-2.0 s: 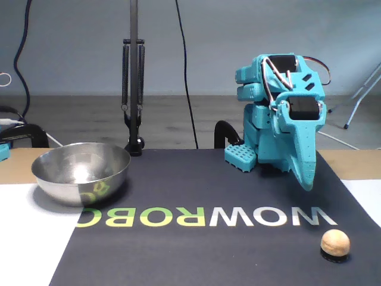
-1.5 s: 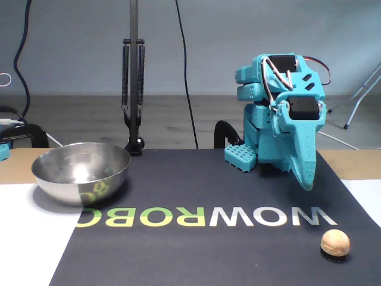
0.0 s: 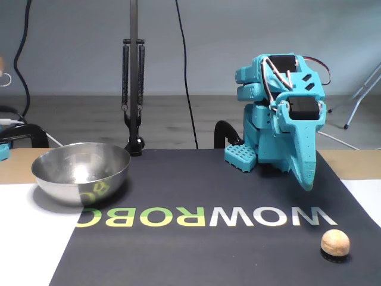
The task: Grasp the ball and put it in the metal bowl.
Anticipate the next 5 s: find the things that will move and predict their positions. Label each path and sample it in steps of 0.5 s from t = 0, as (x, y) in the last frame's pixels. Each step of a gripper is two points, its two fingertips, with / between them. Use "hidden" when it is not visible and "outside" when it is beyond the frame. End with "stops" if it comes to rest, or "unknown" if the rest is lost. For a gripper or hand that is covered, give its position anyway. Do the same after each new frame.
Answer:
gripper: (307, 186)/(307, 186) (307, 186)/(307, 186) (307, 186)/(307, 186) (304, 151)/(304, 151) (310, 111)/(310, 111) (312, 134)/(312, 134) (307, 155)/(307, 155) (303, 165)/(303, 165) (305, 167)/(305, 167) (306, 169)/(306, 169) (308, 172)/(308, 172)

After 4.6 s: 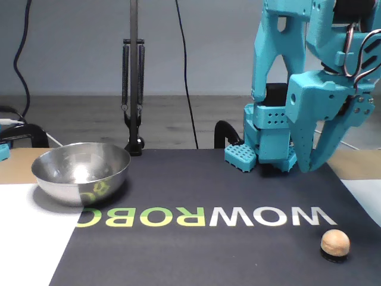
gripper: (307, 170)/(307, 170) (308, 172)/(308, 172) (317, 189)/(317, 189) (320, 201)/(320, 201) (324, 209)/(324, 209) (323, 216)/(323, 216) (323, 216)/(323, 216) (324, 215)/(324, 215) (323, 218)/(341, 215) (320, 218)/(348, 215) (318, 218)/(346, 215)

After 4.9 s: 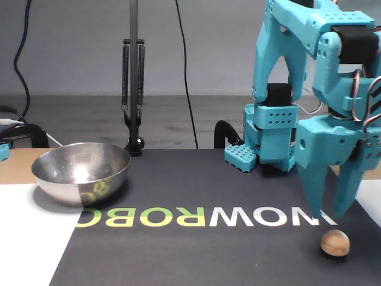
wooden ball with black base: (335, 245) (335, 245) (335, 245) (335, 245) (335, 245) (334, 246) (333, 247) (333, 247) (331, 248) stops
gripper: (318, 218)/(346, 215) (317, 218)/(347, 215) (312, 216)/(364, 209) (312, 226)/(364, 218) (312, 235)/(364, 227) (312, 238)/(364, 230) (317, 242)/(369, 234) (319, 244)/(371, 235) (319, 244)/(371, 235) (319, 246)/(354, 240) (319, 246)/(354, 240)

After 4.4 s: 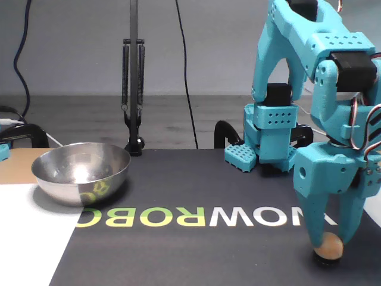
wooden ball with black base: (328, 248) (328, 247) (328, 246) (329, 225) (326, 201) (315, 190) (309, 188) (301, 185) (280, 187) (240, 183) (187, 169)
gripper: (319, 246)/(354, 240) (319, 246)/(354, 240) (318, 245)/(353, 240) (317, 225)/(356, 222) (315, 197)/(355, 194) (304, 187)/(348, 188) (296, 182)/(340, 189) (295, 181)/(322, 192) (280, 182)/(298, 198) (245, 179)/(252, 195) (186, 161)/(174, 170)

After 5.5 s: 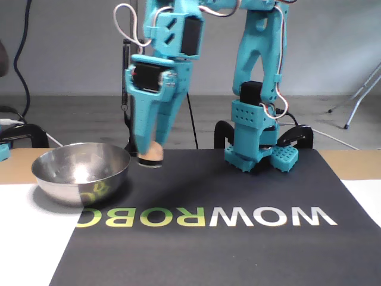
wooden ball with black base: (150, 154) (129, 141) (112, 141) (95, 141) (81, 154) (79, 158) (81, 172) (83, 185) (84, 182) (86, 180) (88, 178)
gripper: (157, 151)/(136, 157) (136, 138)/(110, 140) (124, 136)/(95, 137) (101, 139)/(70, 140) (87, 153)/(56, 155) (86, 155)/(54, 158) (86, 155)/(50, 158) (86, 152)/(32, 157) (86, 155)/(69, 157) (88, 153)/(88, 153) (112, 158)/(112, 158)

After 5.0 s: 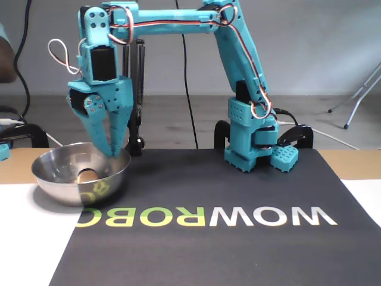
gripper: (112, 158)/(112, 158) (147, 140)/(147, 140) (200, 139)/(200, 139) (244, 145)/(244, 145) (298, 148)/(298, 148) (319, 162)/(319, 162) (319, 166)/(319, 166) (315, 163)/(315, 163) (312, 172)/(312, 172) (304, 186)/(304, 186) (304, 186)/(304, 186)

